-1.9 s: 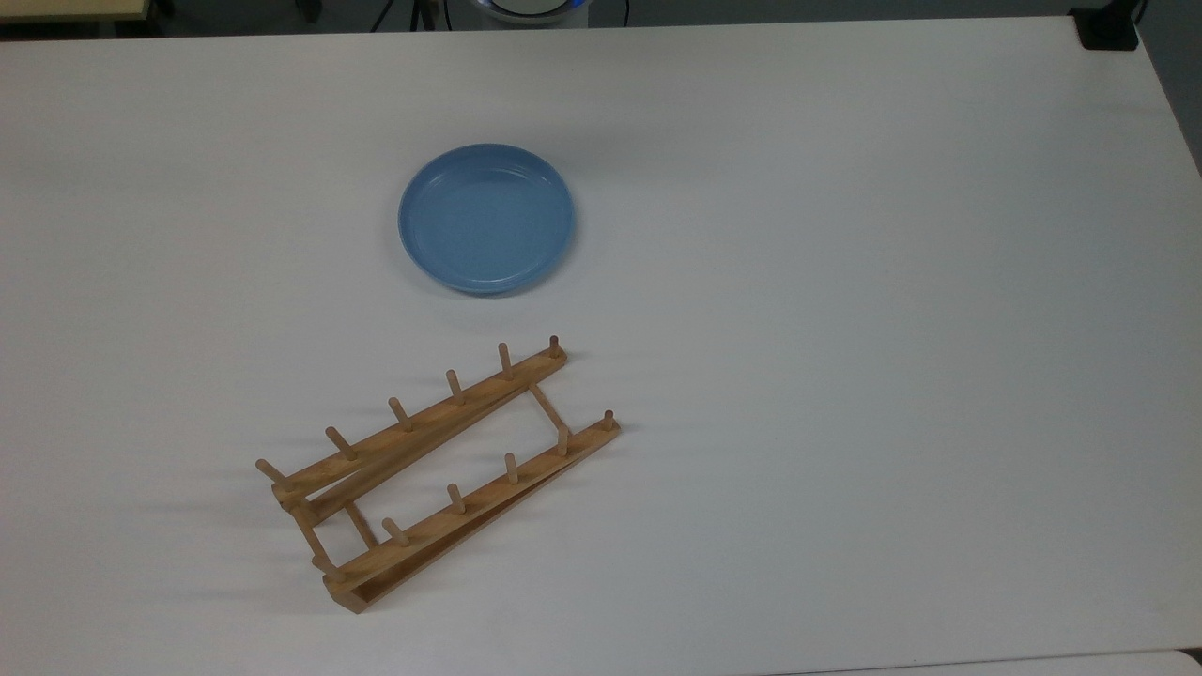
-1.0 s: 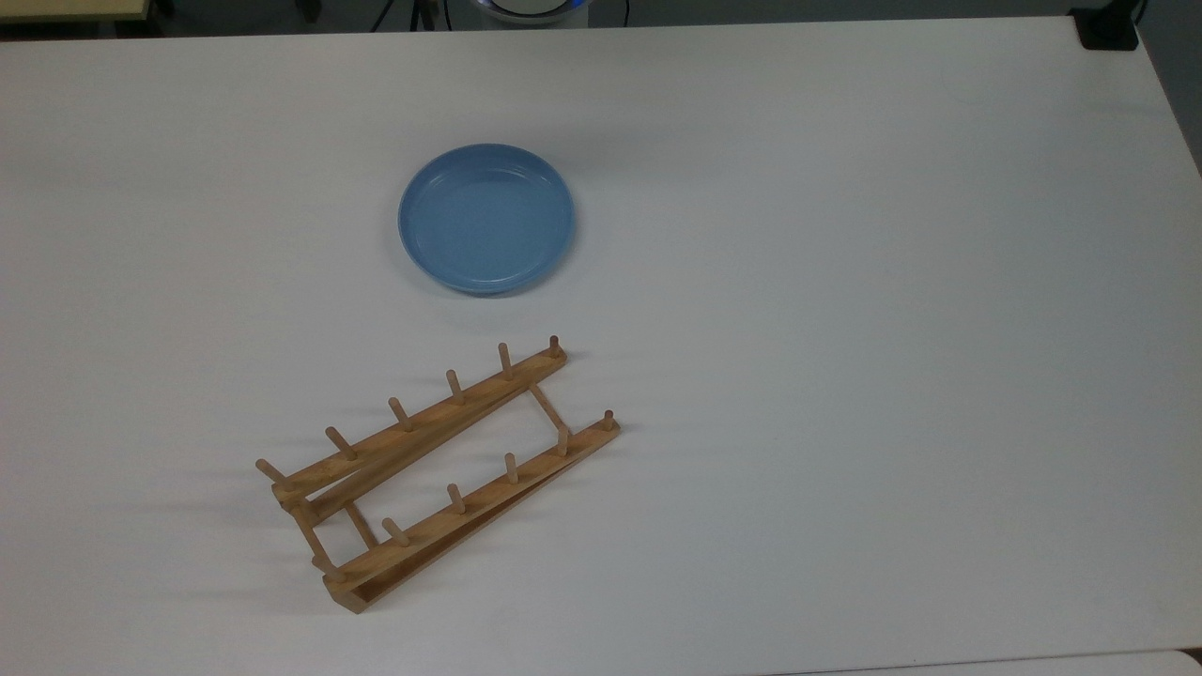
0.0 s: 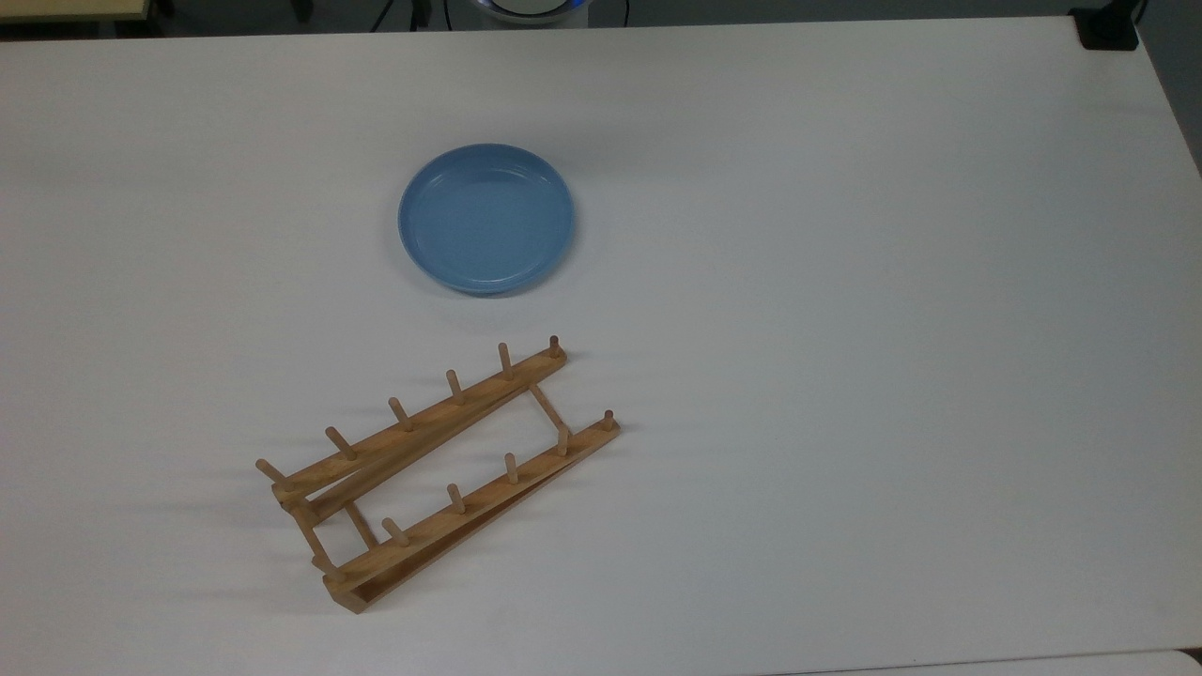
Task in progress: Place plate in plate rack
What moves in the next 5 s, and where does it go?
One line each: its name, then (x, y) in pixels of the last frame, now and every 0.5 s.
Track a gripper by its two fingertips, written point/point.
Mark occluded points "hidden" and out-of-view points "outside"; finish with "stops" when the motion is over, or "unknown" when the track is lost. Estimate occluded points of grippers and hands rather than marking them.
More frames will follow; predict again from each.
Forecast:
blue plate: (486, 218) (486, 218) (486, 218) (486, 218) (486, 218) (489, 217) (500, 219) (505, 246) (498, 254) (520, 224) (490, 273)
gripper: (313, 18)/(420, 22) (277, 23)/(386, 9) (279, 105)/(378, 93) (327, 180)/(411, 172) (363, 225)/(438, 217) (403, 251)/(441, 251) (411, 252)/(429, 252) (413, 254)/(418, 254) (402, 246)/(406, 246) (415, 202)/(420, 202) (379, 202)/(384, 203)

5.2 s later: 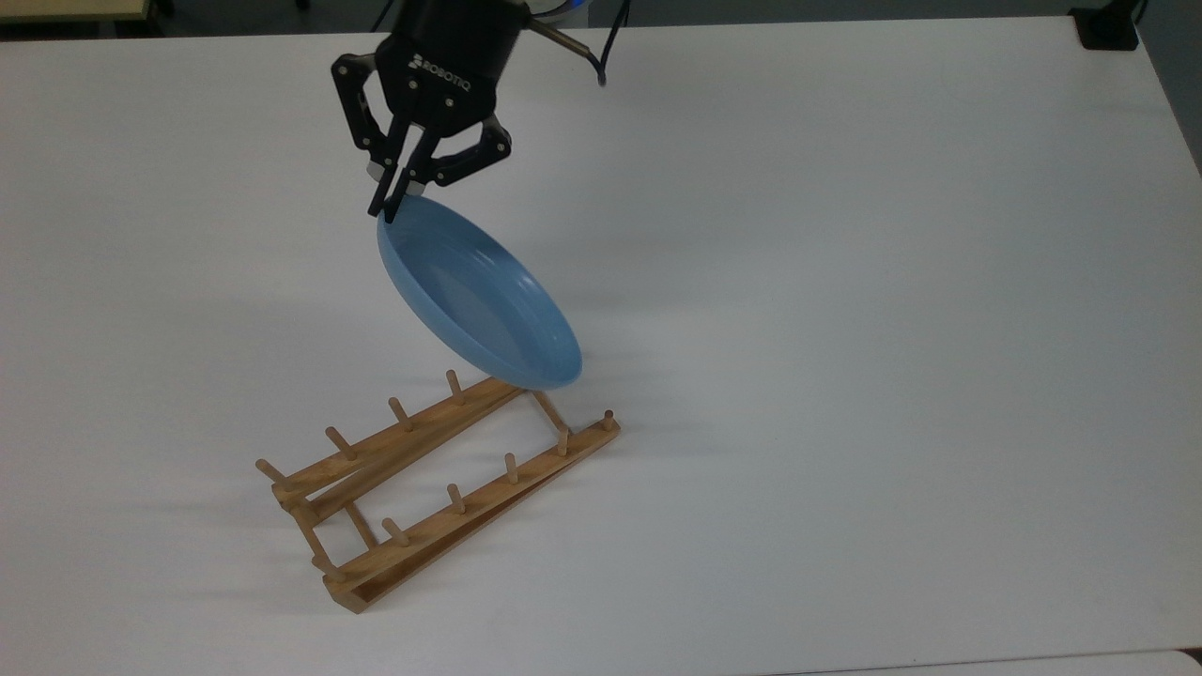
blue plate: (479, 291) (519, 345) (551, 372) (566, 370) (563, 368) (556, 367) (546, 368) (541, 374) (532, 366) stops
gripper: (375, 207)/(380, 210) (439, 252)/(444, 256) (470, 276)/(475, 280) (496, 285)/(501, 288) (494, 281)/(498, 285) (492, 287)/(496, 290) (483, 288)/(487, 291) (483, 301)/(486, 304) (462, 288)/(496, 315) (447, 243)/(527, 309) (480, 156)/(566, 222)

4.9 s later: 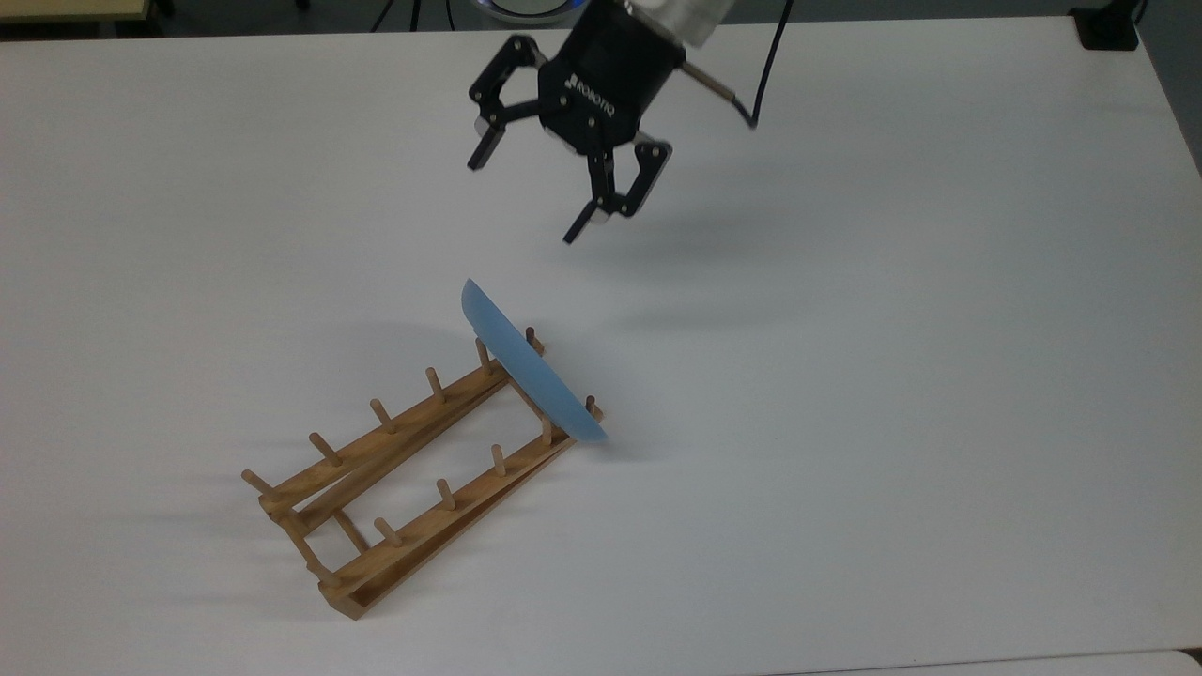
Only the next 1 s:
gripper: (475, 177)/(560, 245) (474, 52)/(563, 98) (394, 36)/(493, 58)

